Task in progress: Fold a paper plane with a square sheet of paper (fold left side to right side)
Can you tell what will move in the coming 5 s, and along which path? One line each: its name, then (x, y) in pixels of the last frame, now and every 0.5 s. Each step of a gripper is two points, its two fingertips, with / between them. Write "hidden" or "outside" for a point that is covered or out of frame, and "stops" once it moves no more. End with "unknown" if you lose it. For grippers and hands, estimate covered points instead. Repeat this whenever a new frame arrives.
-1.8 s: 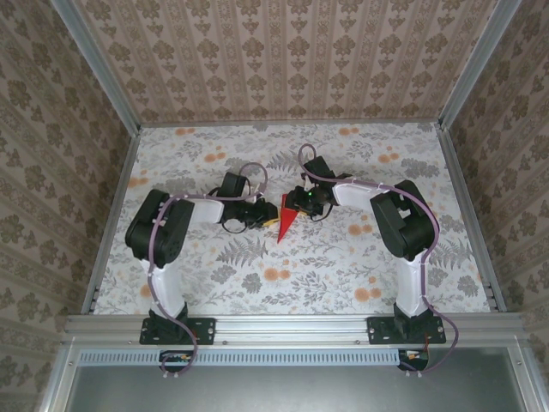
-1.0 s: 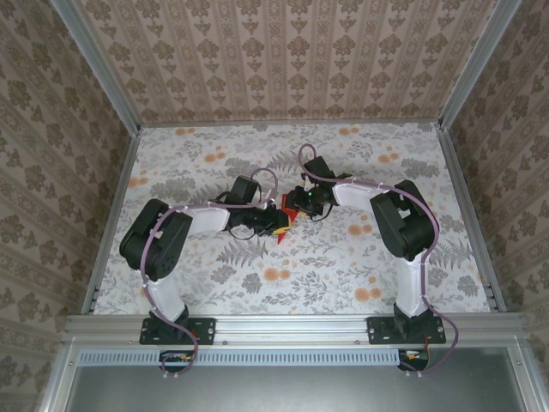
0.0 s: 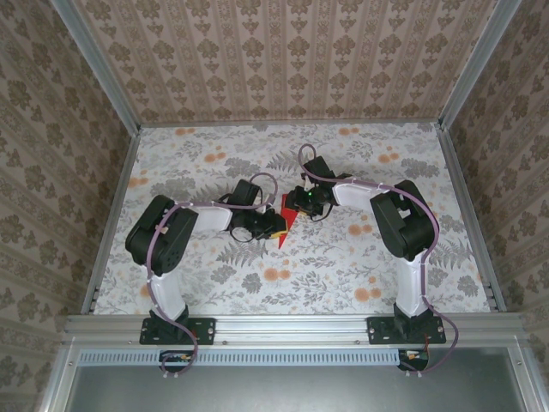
robot's right gripper: (288, 207)/(298, 211) (288, 207)/(298, 211) (291, 201)/(299, 204) (283, 214)/(288, 216) (285, 216)/(290, 217) (286, 215)/(290, 216) (292, 206)/(296, 207) (293, 203)/(297, 204) (300, 194)/(304, 195) (301, 189)/(305, 191) (307, 184)/(312, 186)

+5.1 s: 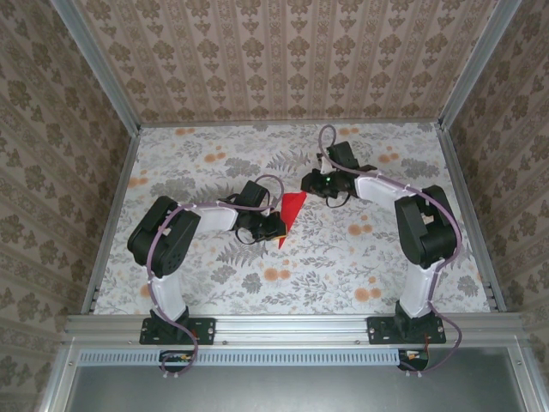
robot's left gripper: (284, 236)/(285, 236) (284, 236)/(285, 235) (281, 237)/(284, 236) (286, 240)/(288, 239) (284, 241)/(286, 240) (282, 243)/(284, 242) (280, 242)/(283, 242) (282, 242)/(285, 241) (280, 244)/(282, 243) (276, 250)/(277, 249) (265, 241)/(270, 239)
robot's right gripper: (301, 188)/(306, 189) (288, 213)/(290, 214) (289, 217)/(291, 218) (289, 218)/(291, 218) (290, 217)/(292, 218) (291, 217)/(292, 218) (291, 217)/(293, 218) (291, 217)/(293, 218) (291, 218)/(293, 218) (291, 218)/(293, 218) (293, 211)/(299, 213)

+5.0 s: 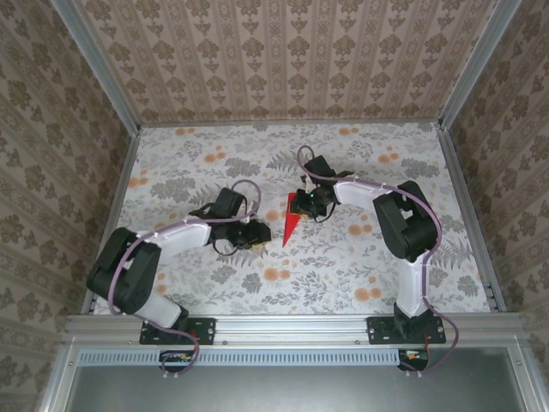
red folded paper plane: (294, 214) (295, 211) (295, 213) (278, 202) (293, 224) (307, 226) (313, 225) (314, 225) (314, 225) (314, 225) (313, 220)
robot's left gripper: (265, 242)/(270, 240) (245, 222)/(257, 217) (241, 220)/(253, 214) (238, 219)/(251, 213) (236, 217)/(250, 211) (235, 219)/(249, 212) (232, 216)/(249, 208) (216, 198)/(241, 193) (211, 194)/(237, 192) stops
robot's right gripper: (293, 212)/(298, 213) (293, 208)/(313, 210) (296, 221)/(303, 222) (286, 205)/(286, 205) (301, 231)/(301, 231) (313, 233)/(318, 234) (321, 226)/(332, 227) (309, 226)/(327, 227) (306, 238)/(322, 239) (309, 241)/(317, 241) (311, 236)/(311, 236)

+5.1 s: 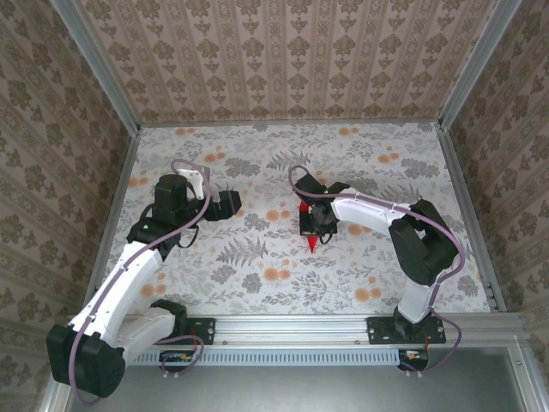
red folded paper plane: (312, 219) (310, 181) stops
robot's left gripper: (211, 198)/(237, 196) (209, 197)/(236, 197) (210, 198)/(237, 198) (210, 199)/(237, 199) (212, 200)/(238, 199) (209, 195)/(234, 193) (192, 189)/(218, 183) (178, 187)/(205, 178) (168, 185)/(198, 176) (163, 196)/(195, 193) (160, 193)/(193, 191)
robot's right gripper: (311, 233)/(311, 233) (307, 195)/(308, 195) (307, 197)/(307, 197) (306, 198)/(307, 198) (305, 199)/(309, 199) (304, 196)/(313, 195) (316, 192)/(333, 191) (343, 196)/(376, 196) (371, 187)/(404, 192) (375, 203)/(406, 208) (370, 189)/(399, 191)

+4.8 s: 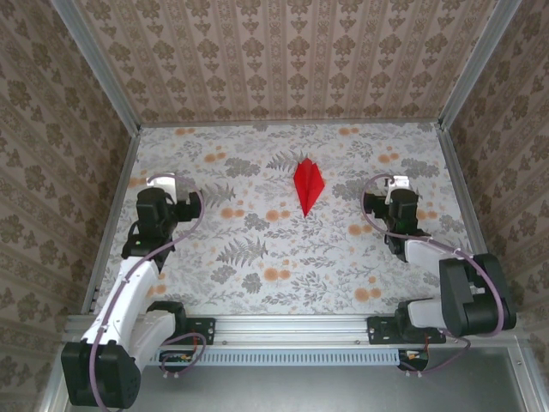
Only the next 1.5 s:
robot's left gripper: (161, 194)/(194, 192) (157, 194)/(191, 193) (163, 208)/(194, 208) (174, 197)/(203, 200)

